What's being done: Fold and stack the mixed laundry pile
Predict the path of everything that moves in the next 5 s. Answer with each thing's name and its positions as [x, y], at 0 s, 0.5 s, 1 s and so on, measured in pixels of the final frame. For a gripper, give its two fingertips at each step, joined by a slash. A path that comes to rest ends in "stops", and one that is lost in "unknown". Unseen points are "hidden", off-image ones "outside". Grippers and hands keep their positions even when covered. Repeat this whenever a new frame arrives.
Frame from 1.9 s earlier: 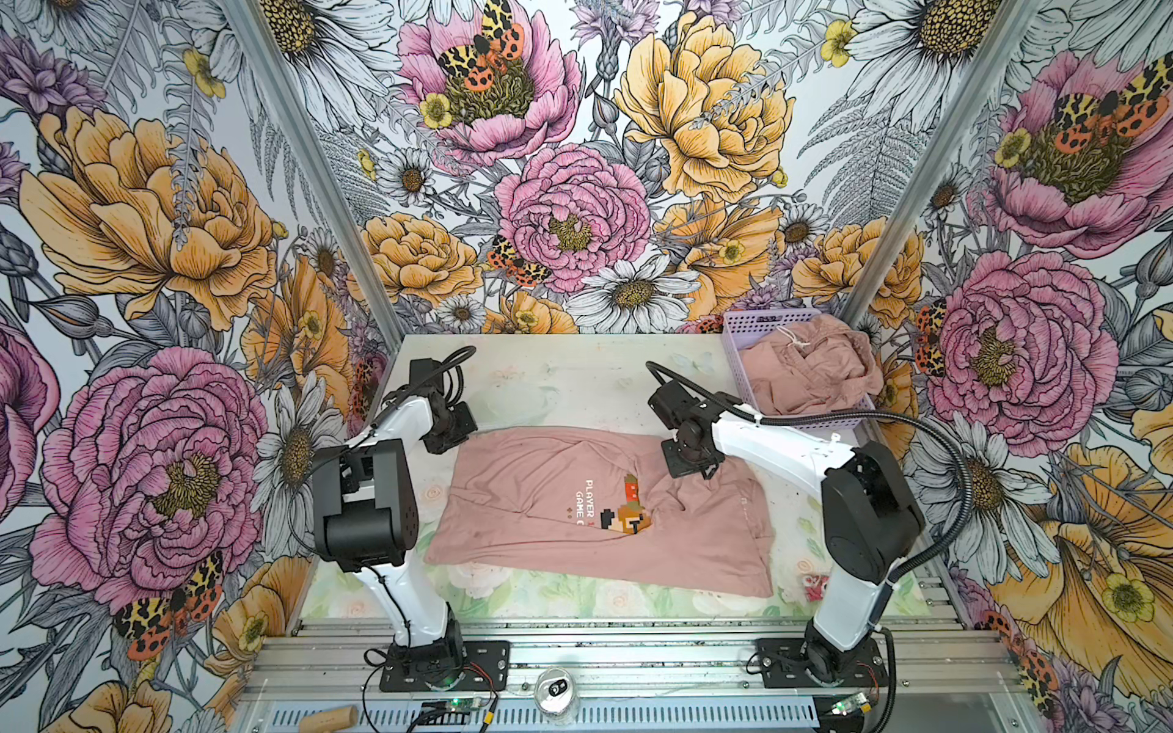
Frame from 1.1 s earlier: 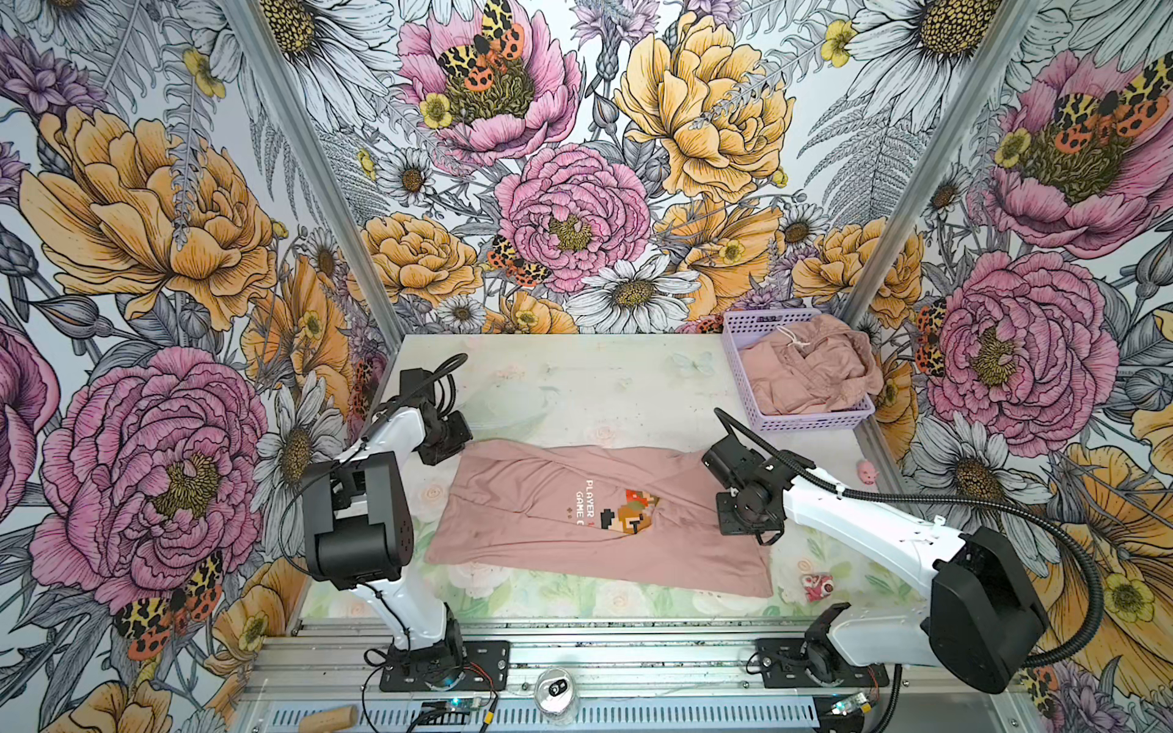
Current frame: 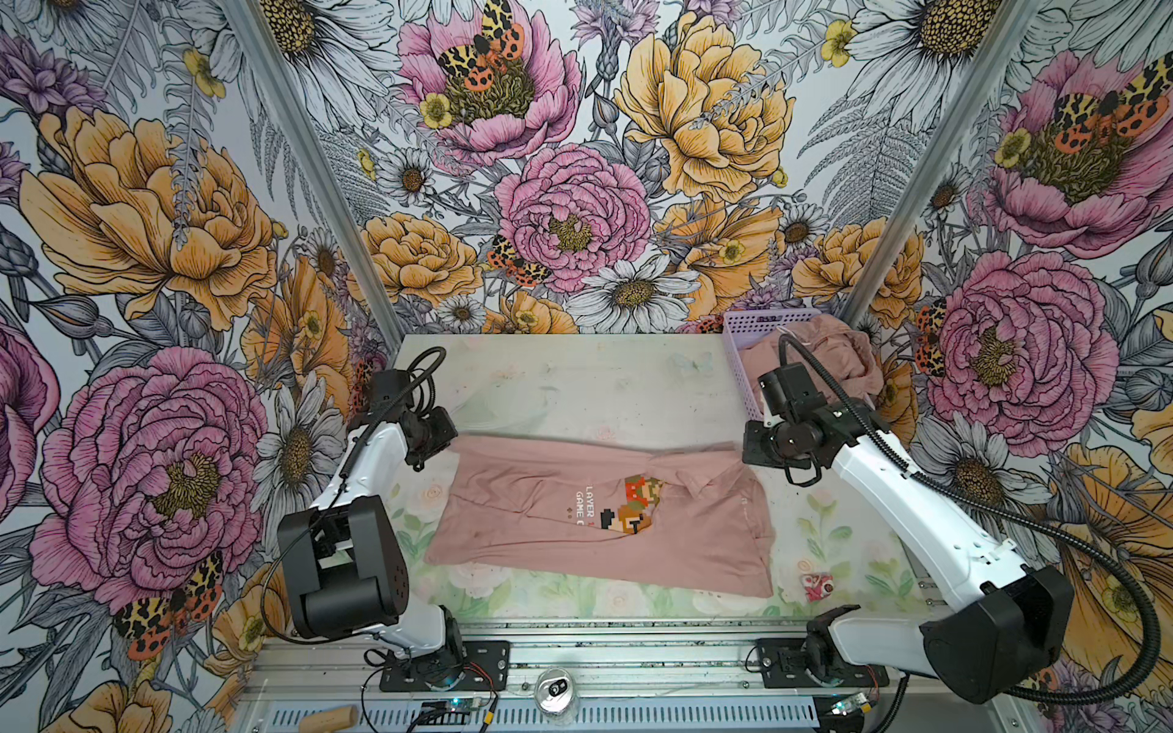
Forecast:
left gripper: [451, 440]/[455, 436] [447, 467]/[451, 464] [447, 489]/[451, 486] [450, 492]/[455, 487] [451, 494]/[458, 487] [451, 493]/[463, 481] [452, 490]/[468, 474] [454, 485]/[470, 469] stops
right gripper: [742, 453]/[746, 458] [751, 487]/[755, 493] [755, 526]/[759, 531] [749, 532]/[754, 539] [743, 533]/[750, 542] [742, 530]/[754, 539] [741, 517]/[760, 528] [715, 522]/[738, 530] [674, 541]/[697, 542] [670, 535]/[694, 534] [668, 530]/[691, 528]

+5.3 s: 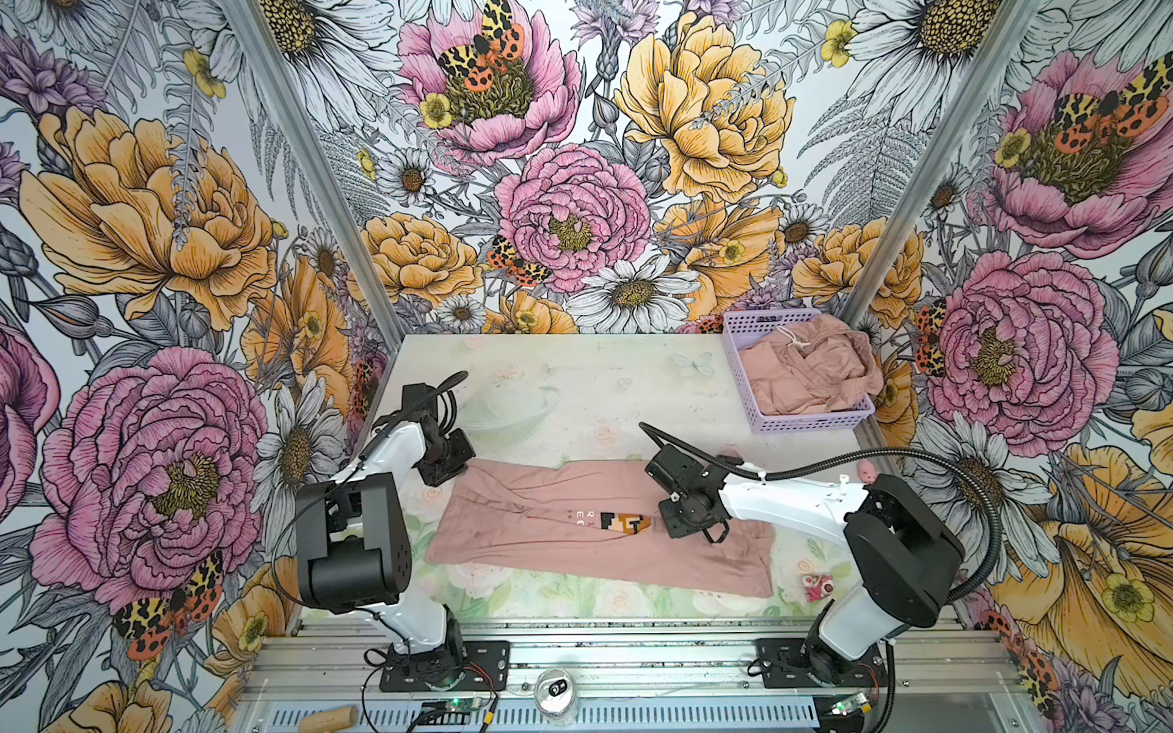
right gripper: [665, 531]/[689, 530] [667, 535]/[691, 533] [667, 539]/[689, 536] [667, 542]/[687, 539] [665, 541]/[682, 537] [663, 541]/[679, 537] [662, 541]/[676, 537] [645, 548]/[660, 544] stops

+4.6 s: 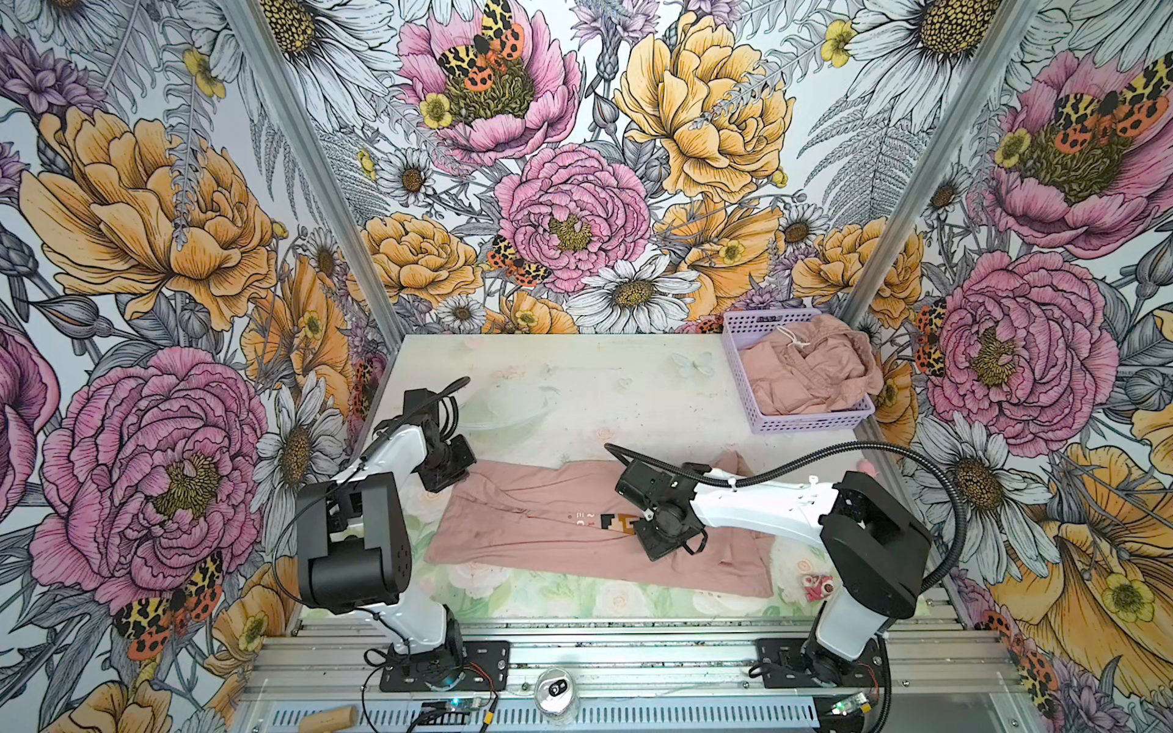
left gripper: [456, 480]/[473, 465] [456, 480]/[473, 465] [456, 482]/[473, 467] [458, 477]/[480, 461] [473, 479]/[499, 471] [475, 475]/[493, 469] [480, 472]/[489, 469] [533, 493]/[544, 491] [586, 514]/[599, 513] [621, 523]/[636, 523] [629, 524]/[642, 524]
right gripper: [647, 552]/[662, 548] [643, 550]/[656, 546] [634, 553]/[645, 550] [703, 486]/[717, 487] [727, 469]/[743, 471] [731, 465]/[740, 467] [731, 455]/[739, 457] [731, 485]/[739, 489] [730, 515]/[740, 521] [729, 533]/[740, 541] [733, 535]/[744, 543]

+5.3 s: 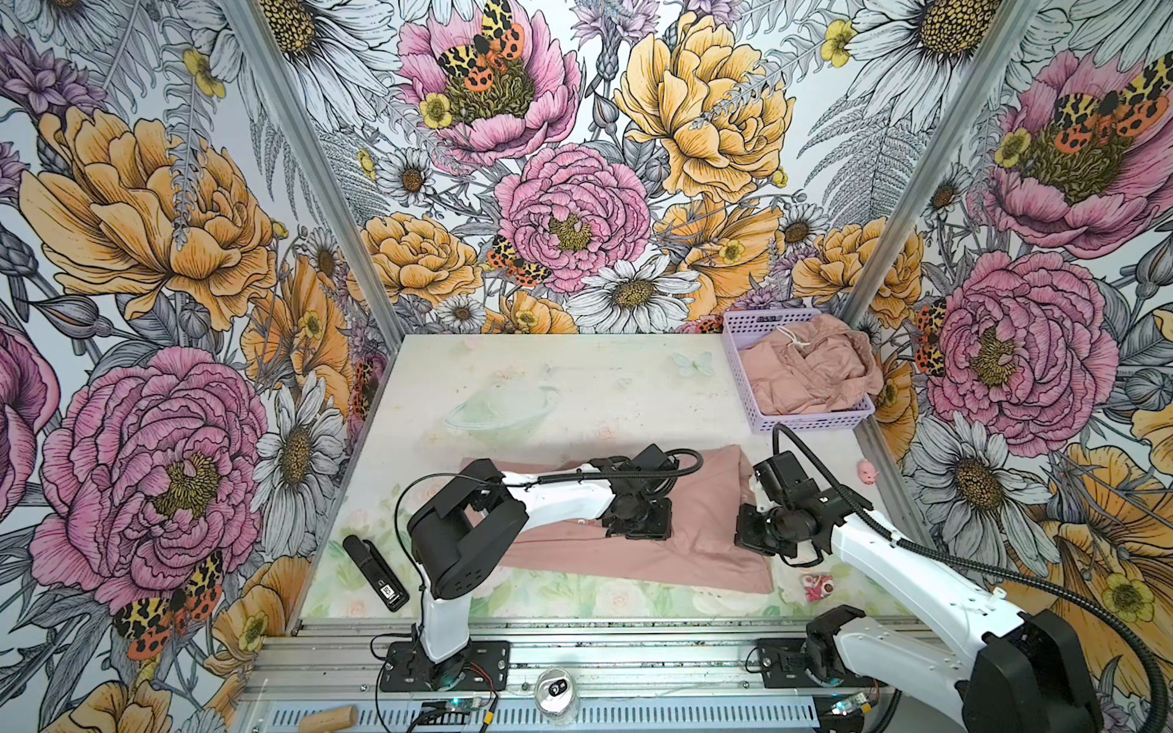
pink printed T-shirt: [609, 517] [609, 517] [609, 517] [609, 517] [609, 517] [607, 517] [604, 517] [603, 516] [604, 514] [605, 503] [605, 488]
left gripper: [632, 533]/[643, 533] [632, 535]/[640, 535] [624, 538]/[631, 538] [621, 540]/[629, 540] [621, 541]/[629, 541] [618, 542]/[627, 542] [612, 545]/[625, 545] [580, 521]/[600, 515] [521, 495]/[546, 482] [476, 491]/[497, 478] [464, 489]/[482, 476]
right gripper: [739, 539]/[750, 546] [737, 537]/[748, 545] [738, 540]/[749, 547] [731, 517]/[742, 526] [697, 497]/[709, 507] [670, 487]/[683, 498] [665, 488]/[678, 499] [674, 475]/[687, 486] [690, 463]/[703, 472] [691, 447]/[702, 453] [682, 421]/[691, 426]

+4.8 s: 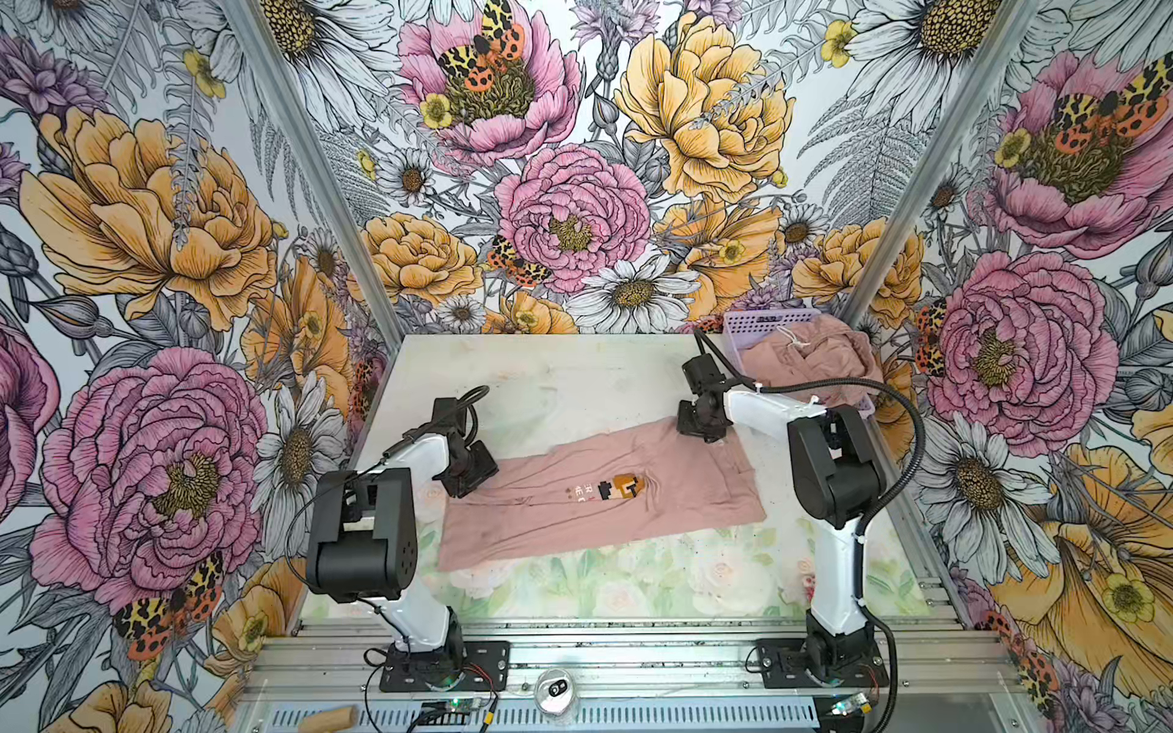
pink printed T-shirt: [605, 491] [605, 484] [605, 484] [605, 484] [605, 484] [605, 484] [594, 481] [564, 475] [565, 475] [578, 478] [588, 473]
left gripper: [469, 489]/[487, 476] [458, 489]/[475, 476] [451, 510]/[480, 497] [451, 514]/[482, 503] [453, 513]/[482, 502] [453, 503]/[479, 492] [455, 491]/[479, 478] [455, 491]/[490, 477] [484, 500]/[521, 488] [527, 512]/[562, 505] [516, 529]/[556, 511]
right gripper: [684, 427]/[693, 432] [680, 414]/[689, 420] [689, 421]/[710, 427] [692, 419]/[717, 424] [694, 418]/[719, 423] [691, 425]/[715, 430] [668, 423]/[690, 428] [617, 402]/[637, 406] [623, 408]/[644, 411] [647, 428]/[669, 431] [613, 381]/[630, 388]

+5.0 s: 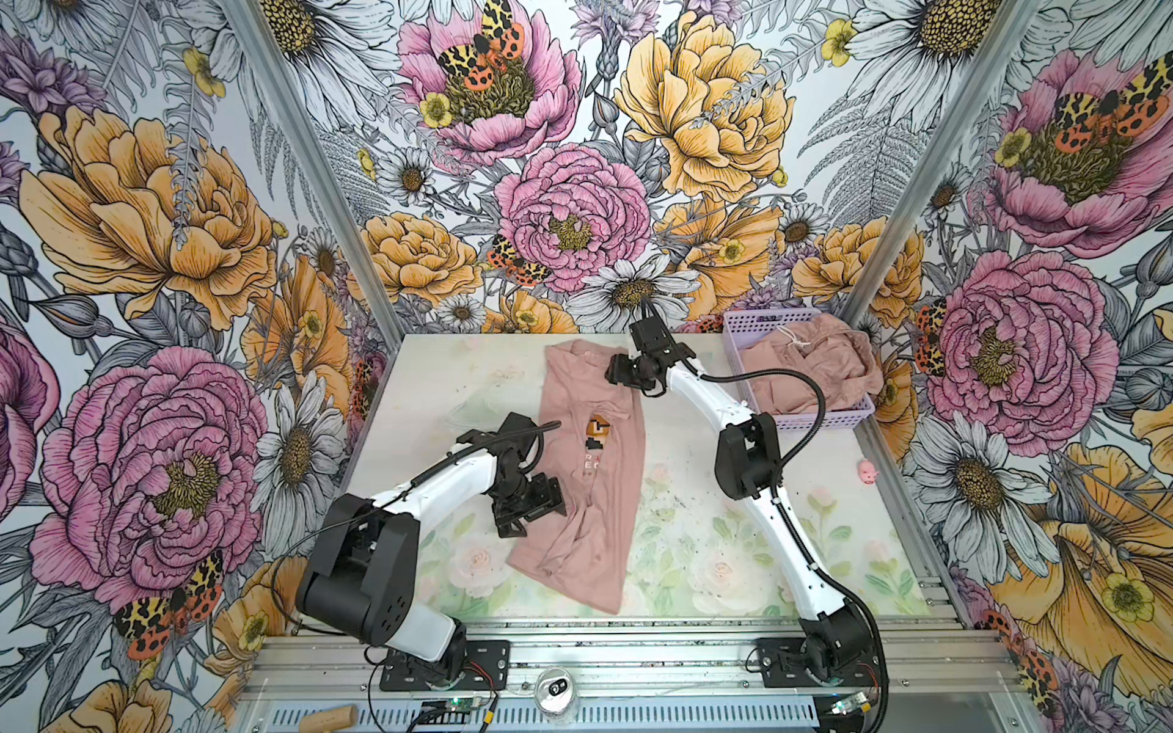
left gripper: [515, 530]/[555, 511] [507, 541]/[548, 523] [503, 560]/[541, 547] [509, 581]/[546, 566] [513, 588]/[547, 573] [516, 592]/[547, 579] [519, 600]/[545, 587] [525, 605]/[547, 593] [534, 594]/[553, 585] [536, 602]/[545, 596] [531, 625]/[541, 619]
right gripper: [610, 377]/[627, 385] [620, 387]/[643, 396] [627, 471]/[654, 479] [621, 570]/[647, 574] [622, 579]/[645, 583] [623, 584]/[643, 588] [636, 588]/[650, 592] [653, 590]/[662, 596] [654, 588]/[663, 593] [662, 581]/[670, 586] [662, 588]/[674, 594]

